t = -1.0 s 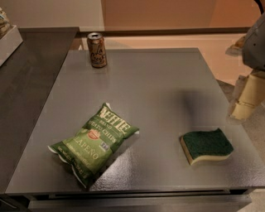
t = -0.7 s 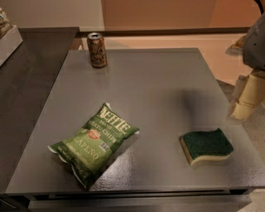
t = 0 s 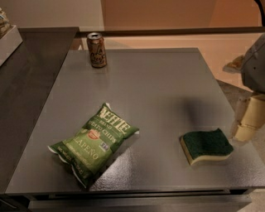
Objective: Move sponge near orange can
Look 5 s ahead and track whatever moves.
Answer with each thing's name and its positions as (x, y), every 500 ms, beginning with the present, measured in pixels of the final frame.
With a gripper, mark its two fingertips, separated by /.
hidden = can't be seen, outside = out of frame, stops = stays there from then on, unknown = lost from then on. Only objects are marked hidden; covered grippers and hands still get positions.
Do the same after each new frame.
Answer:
green and yellow sponge: (206, 146) (206, 146) (206, 146) (206, 146) (206, 146) (209, 146) (201, 125) (187, 95) (169, 71) (157, 62) (144, 60)
robot gripper: (237, 143)/(225, 69) (234, 160)/(218, 85) (229, 169)/(212, 96) (224, 174)/(206, 106) (219, 172)/(202, 118) (216, 162)/(205, 127) (206, 137)/(200, 109) (191, 107)/(188, 82) (171, 82)/(170, 59) (158, 72)/(158, 53) (145, 67)/(146, 51)

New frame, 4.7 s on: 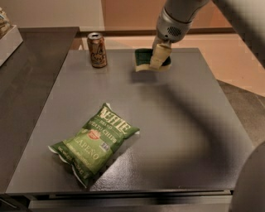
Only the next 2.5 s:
green and yellow sponge: (152, 60) (140, 60) (130, 62) (124, 64) stops
robot gripper: (154, 68)/(154, 51) (141, 67)/(142, 51) (131, 68)/(132, 53) (125, 70)/(126, 55) stops

